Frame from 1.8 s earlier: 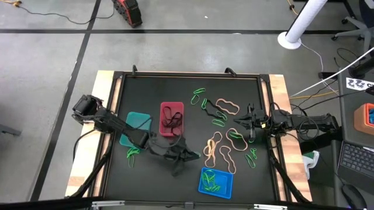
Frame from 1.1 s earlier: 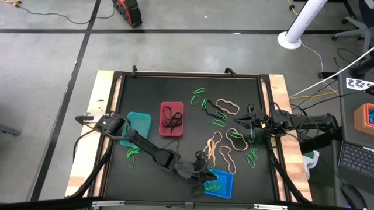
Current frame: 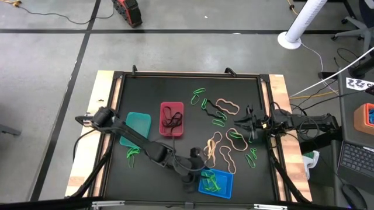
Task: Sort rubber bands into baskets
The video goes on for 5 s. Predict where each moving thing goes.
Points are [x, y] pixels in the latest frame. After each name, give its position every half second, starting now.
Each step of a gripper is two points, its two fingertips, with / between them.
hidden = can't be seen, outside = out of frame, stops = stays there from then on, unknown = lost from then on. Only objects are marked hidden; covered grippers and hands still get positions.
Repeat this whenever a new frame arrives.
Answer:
tan rubber band: [213, 143] [213, 143] [213, 143] [213, 143] [213, 143] [213, 143] [213, 143] [207, 137] [201, 131] [197, 125] hidden
left gripper: [211, 168]/[205, 177] [207, 157]/[202, 165] [202, 146]/[200, 153] [198, 139]/[198, 145] [197, 145]/[196, 151] [197, 145]/[196, 151] [197, 145]/[196, 151] [198, 140]/[197, 147] [199, 135]/[198, 143] [200, 131]/[199, 139] [200, 129]/[199, 134]
right gripper: [233, 121]/[233, 122] [231, 122]/[231, 125] [228, 122]/[229, 127] [224, 125]/[226, 131] [215, 134]/[220, 142] [212, 138]/[217, 144] [213, 142]/[215, 143] [207, 136]/[208, 137] [201, 129]/[202, 131] [196, 124]/[196, 127] [195, 124]/[196, 127]

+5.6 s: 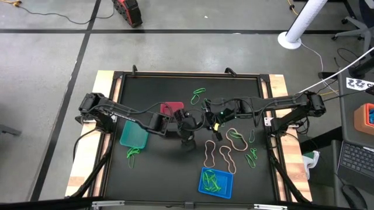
tan rubber band: hidden [180, 121] hidden hidden [138, 130] stops
black rubber band: [213, 109] hidden hidden hidden hidden hidden hidden [213, 109] [213, 109] [208, 108] [194, 103]
left gripper: [199, 127]/[199, 129] [186, 121]/[186, 124] [165, 122]/[165, 125] [147, 125]/[147, 127] [143, 126]/[143, 128] stops
right gripper: [195, 124]/[196, 127] [196, 114]/[196, 124] [200, 111]/[202, 122] [205, 109]/[208, 120] [204, 108]/[207, 118] [204, 105]/[206, 115] [204, 104]/[206, 113] [205, 104]/[206, 110] [204, 106]/[205, 108] [200, 103]/[200, 106] [190, 97]/[191, 100]

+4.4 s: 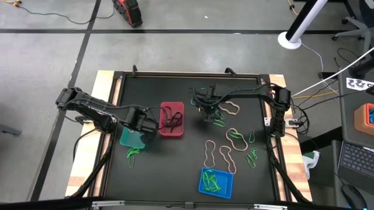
black rubber band: [210, 109] [197, 104] [179, 108] [172, 116] [171, 120] stops
green rubber band: [220, 114] hidden [199, 109] [199, 109] hidden hidden [199, 109] stops
left gripper: [141, 127]/[141, 129] [141, 127]/[141, 129] [141, 127]/[141, 129] [142, 124]/[139, 131] [142, 131]/[136, 138] [145, 135]/[138, 142] [146, 135]/[140, 142] [150, 137]/[144, 145] stops
right gripper: [202, 104]/[202, 107] [192, 99]/[192, 101] [176, 103]/[177, 105] [170, 110]/[171, 112] [169, 116]/[169, 118] [168, 113]/[169, 121] [182, 101]/[183, 109] [195, 100]/[196, 109] [196, 102]/[197, 110] stops

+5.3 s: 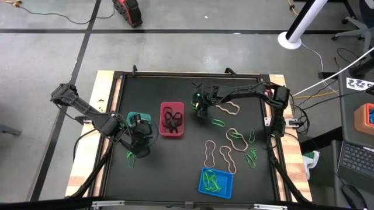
green rubber band: [199, 109] [199, 109] [199, 109] [198, 107] hidden hidden hidden hidden hidden hidden [218, 178]
right gripper: [195, 105]/[196, 111] [195, 108]/[196, 110] [195, 108]/[196, 110] [194, 106]/[195, 108] [190, 114]/[191, 116] [189, 137]/[190, 139] [201, 165]/[202, 167] [212, 177]/[214, 179] [213, 176]/[216, 180] [210, 172]/[215, 177] [207, 165]/[213, 171]

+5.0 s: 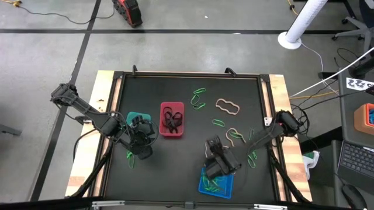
tan rubber band: [210, 154] [210, 154] [210, 154] [210, 154] [203, 152] [193, 149] [184, 147] [174, 145] [171, 143] [170, 144] [166, 147]
left gripper: [153, 139]/[148, 146] [153, 139]/[148, 146] [153, 139]/[148, 146] [153, 139]/[148, 146] [159, 137]/[158, 144] [164, 137]/[166, 144] [166, 140]/[167, 147] [168, 143]/[169, 150] [171, 146]/[172, 152] [172, 147]/[172, 151] [169, 146]/[169, 148]
right gripper: [207, 165]/[213, 171] [205, 156]/[211, 162] [206, 156]/[212, 161] [208, 158]/[210, 160] [200, 154]/[201, 156] [191, 148]/[192, 150] [182, 145]/[183, 147] [174, 143]/[175, 145] [171, 141]/[172, 143] stops

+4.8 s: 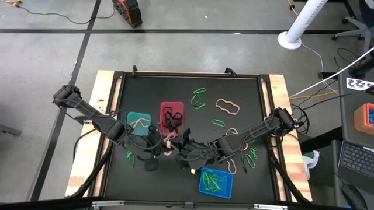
tan rubber band: [169, 144] [158, 141] [144, 126] [140, 125] hidden hidden hidden [137, 124] stops
tan rubber band: [237, 139] [237, 139] [237, 139] [237, 139] [237, 139] [237, 139] [237, 139] [237, 140] [228, 139] [210, 136] [188, 132]
left gripper: [172, 148]/[172, 151] [161, 139]/[161, 141] [145, 126]/[145, 129] [140, 125]/[139, 127] [138, 126]/[137, 128] [137, 126]/[136, 128] [140, 124]/[135, 130] [152, 137]/[146, 144] [160, 138]/[160, 144] [164, 137]/[167, 143] [165, 136]/[168, 142]
right gripper: [170, 139]/[172, 144] [175, 137]/[178, 146] [190, 137]/[192, 147] [203, 140]/[207, 149] [217, 139]/[221, 147] [225, 139]/[230, 146] [228, 140]/[232, 145] [230, 142]/[231, 144] [219, 139]/[221, 141] [202, 135]/[203, 137] [183, 130]/[183, 132]

